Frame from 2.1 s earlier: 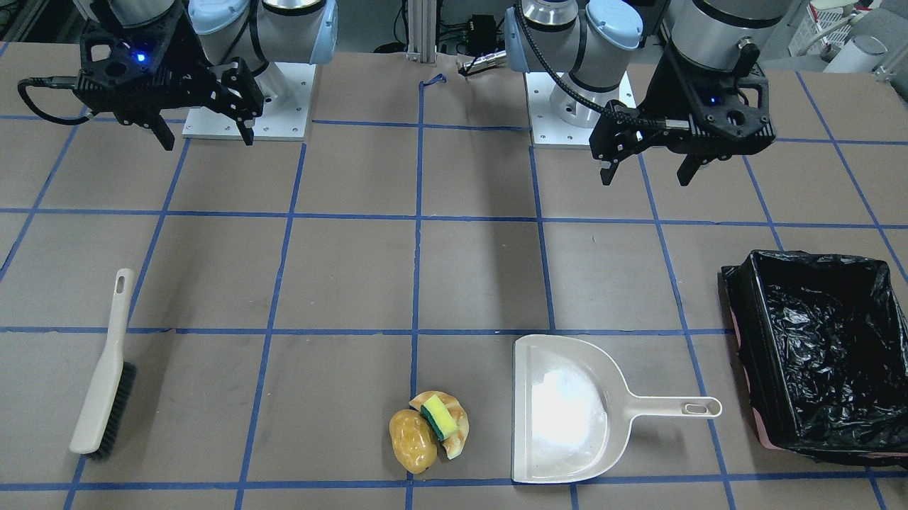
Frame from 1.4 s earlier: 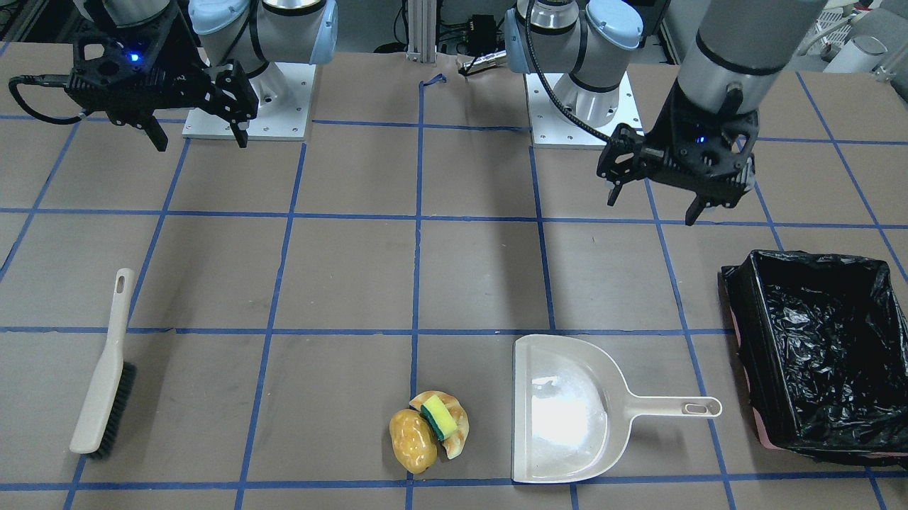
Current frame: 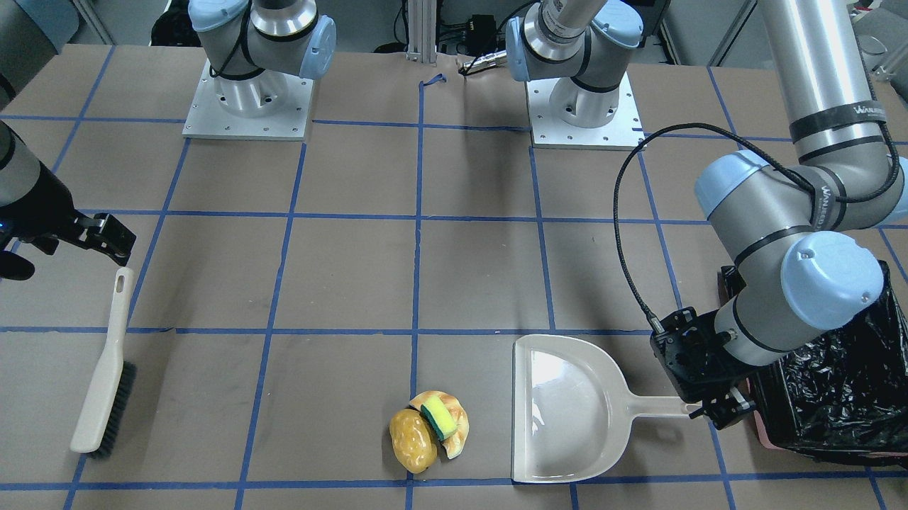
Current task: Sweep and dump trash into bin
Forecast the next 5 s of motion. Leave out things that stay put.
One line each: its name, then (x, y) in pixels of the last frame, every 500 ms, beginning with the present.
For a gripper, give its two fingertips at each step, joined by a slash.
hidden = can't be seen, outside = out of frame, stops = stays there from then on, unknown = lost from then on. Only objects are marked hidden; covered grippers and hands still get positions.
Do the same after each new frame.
white hand brush with dark bristles: (106, 374) (106, 374) (106, 374) (106, 374) (106, 374) (106, 374) (106, 374) (105, 381) (103, 389) (101, 397) (153, 399)
robot's left gripper: (690, 413)/(658, 357) (693, 430)/(671, 371) (685, 429)/(669, 374) (682, 431)/(668, 381) (679, 425)/(669, 390) (676, 418)/(670, 397) stops
robot's right gripper: (126, 260)/(59, 250) (113, 285)/(49, 278) (129, 296)/(70, 292) (142, 299)/(88, 299) (143, 298)/(98, 299) (146, 300)/(105, 301) (142, 301)/(104, 301) (137, 303)/(115, 302) (137, 307)/(122, 307) (127, 319)/(111, 319) (183, 329)/(167, 329)

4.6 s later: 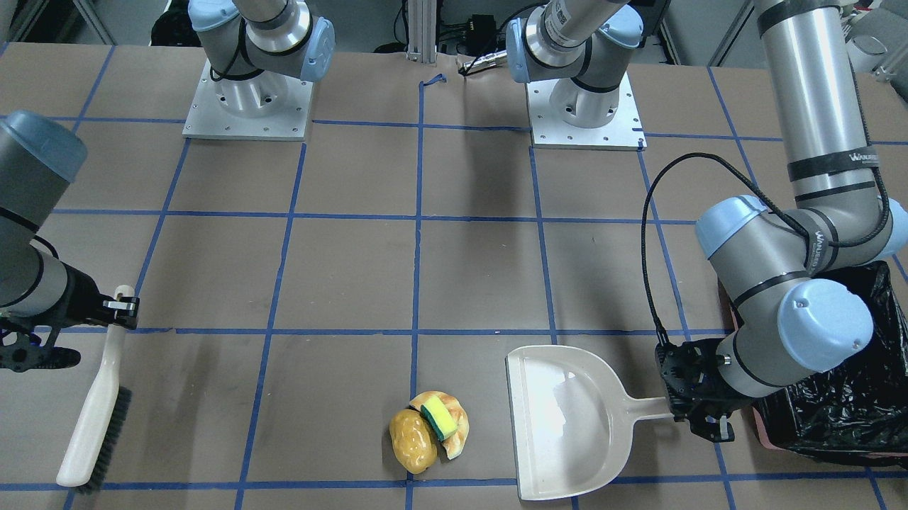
white hand brush with dark bristles: (101, 399) (171, 399) (241, 399) (310, 398) (353, 400) (390, 397) (425, 392) (461, 387) (499, 383) (494, 385) (457, 391)
yellow-brown potato: (413, 441) (413, 441) (413, 441) (413, 441) (413, 441) (436, 441) (465, 442) (494, 443) (535, 443) (552, 445) (551, 449)
yellow and green sponge: (440, 417) (440, 417) (440, 417) (440, 417) (440, 417) (458, 414) (481, 411) (504, 408) (544, 405) (563, 405) (562, 407)
croissant: (444, 421) (444, 421) (444, 421) (444, 421) (444, 421) (463, 417) (488, 413) (512, 409) (545, 403) (560, 399) (560, 399)
robot's right gripper: (134, 322)/(117, 322) (207, 329)/(191, 329) (286, 326)/(271, 325) (332, 323)/(317, 323) (368, 328)/(353, 328) (396, 324)/(381, 324) (438, 318)/(424, 318) (471, 316)/(456, 316) (509, 317)/(494, 316) (529, 312)/(515, 312) (510, 321)/(495, 319)

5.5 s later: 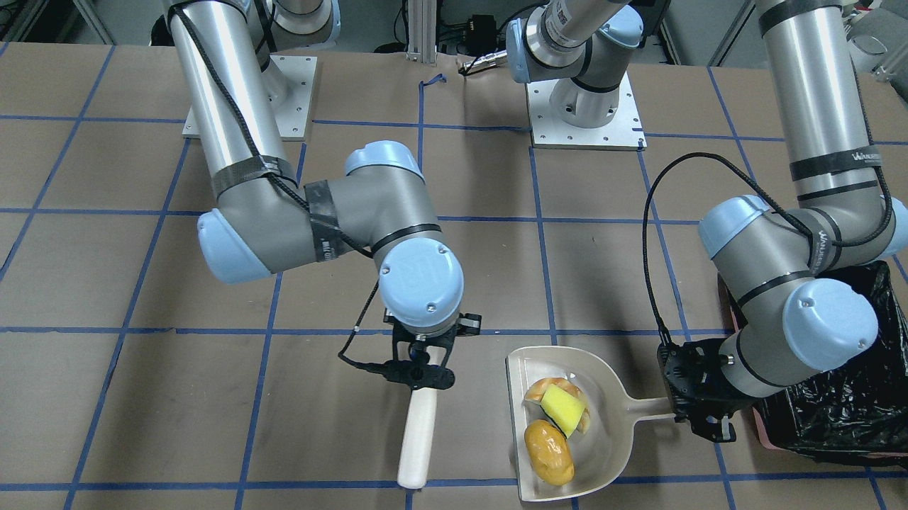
white hand brush with dark bristles: (423, 397) (286, 394) (185, 382) (129, 377) (118, 381) (107, 385) stops
white dustpan: (585, 419) (586, 422) (592, 423) (617, 420) (661, 411) (705, 402) (771, 380) (848, 350) (887, 310) (901, 283) (900, 267)
yellow-brown potato: (549, 452) (548, 453) (554, 454) (582, 451) (633, 444) (684, 436) (761, 414) (850, 384) (891, 348) (907, 322) (907, 303)
yellow and green sponge: (562, 409) (562, 411) (567, 412) (592, 408) (638, 400) (684, 391) (754, 369) (835, 340) (883, 306) (901, 282) (898, 264)
croissant: (559, 399) (558, 401) (563, 402) (585, 398) (626, 389) (666, 380) (729, 358) (804, 330) (850, 299) (868, 277) (866, 261)
robot's left gripper: (676, 419)/(670, 398) (676, 419)/(669, 399) (682, 418)/(675, 397) (705, 416)/(697, 395) (742, 406)/(731, 385) (786, 384)/(772, 364) (866, 335)/(848, 317) outside outside outside outside
robot's right gripper: (444, 327)/(429, 325) (318, 319)/(301, 317) (199, 303)/(182, 303) (132, 300)/(115, 301) (123, 312)/(106, 312) (129, 316)/(113, 316) (132, 314)/(116, 314) (136, 315)/(109, 315) (126, 315)/(66, 314) (93, 282)/(22, 279) (102, 266)/(29, 264)

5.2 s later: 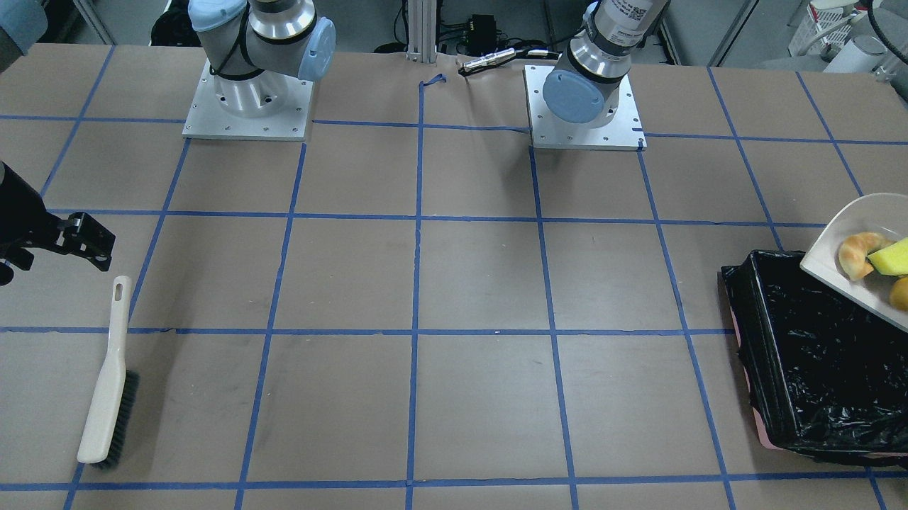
white dustpan: (899, 261) (886, 254) (872, 247) (859, 236) (853, 229) (850, 227) (848, 225) (849, 223) (852, 225) (858, 244) (863, 264)
yellow-brown potato: (907, 296) (902, 289) (897, 281) (879, 301) (858, 326) (838, 349) (818, 372) (809, 382) stops
yellow and green sponge: (897, 258) (885, 252) (873, 246) (859, 249) (851, 249) (845, 245) (840, 242) (839, 240) (842, 243) (835, 268) (827, 294)
croissant: (865, 255) (853, 249) (840, 242) (830, 233) (826, 227) (823, 223) (821, 220) (822, 219) (823, 224) (804, 250) (785, 277)
robot's left gripper: outside outside/(907, 168) outside/(906, 159) outside/(900, 152) outside/(895, 148) outside/(898, 144) outside/(905, 141) outside outside outside outside
robot's right gripper: (108, 265)/(35, 264) (175, 266)/(103, 261) (199, 252)/(126, 247) (215, 243)/(142, 240) (263, 208)/(190, 211) (278, 198)/(205, 203) (266, 200)/(193, 204) (268, 189)/(196, 192) (269, 178)/(198, 182) stops

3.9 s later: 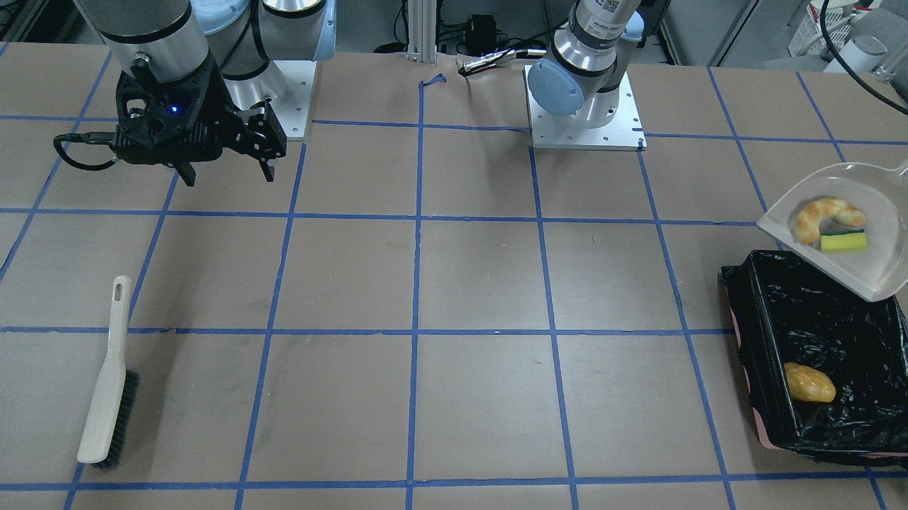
white dustpan: (851, 222) (857, 242) (862, 261) (851, 282) (769, 312) (688, 342) (615, 370) (606, 381) (600, 391) (595, 396) (592, 396)
yellow and green sponge: (843, 239) (836, 265) (829, 290) (823, 310) hidden hidden hidden hidden hidden hidden hidden
croissant: (826, 220) (807, 246) (788, 273) (773, 295) hidden hidden hidden (773, 295) (773, 295) hidden hidden
robot's left gripper: outside outside outside outside (852, 287)/(833, 267) (762, 344)/(753, 322) (715, 376)/(710, 354) (705, 396)/(700, 374) (695, 409)/(691, 388) (683, 412)/(680, 391) (677, 415)/(673, 380)

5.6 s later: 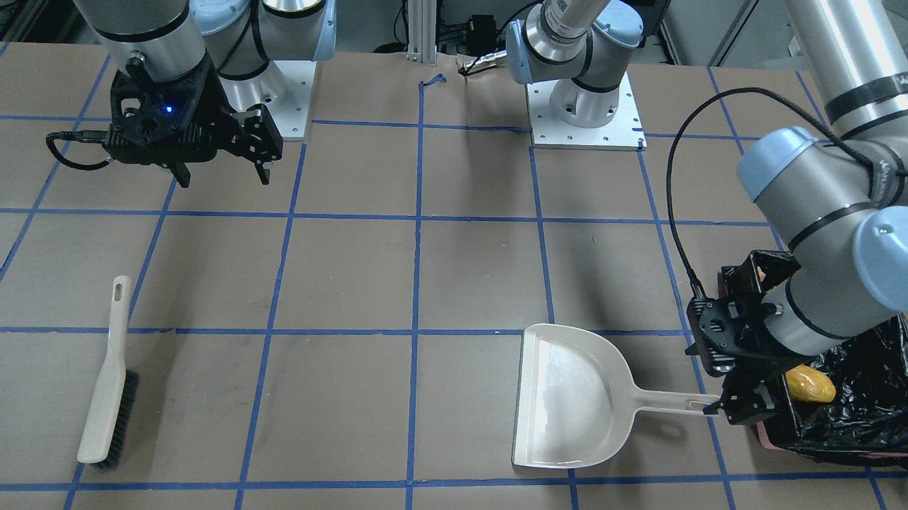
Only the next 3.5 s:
robot's left gripper: (703, 411)/(687, 357) (728, 350)/(682, 299) (718, 264)/(644, 233) (711, 193)/(639, 189) (699, 190)/(632, 195) (699, 188)/(632, 194) (707, 187)/(639, 195) (707, 189)/(638, 195)

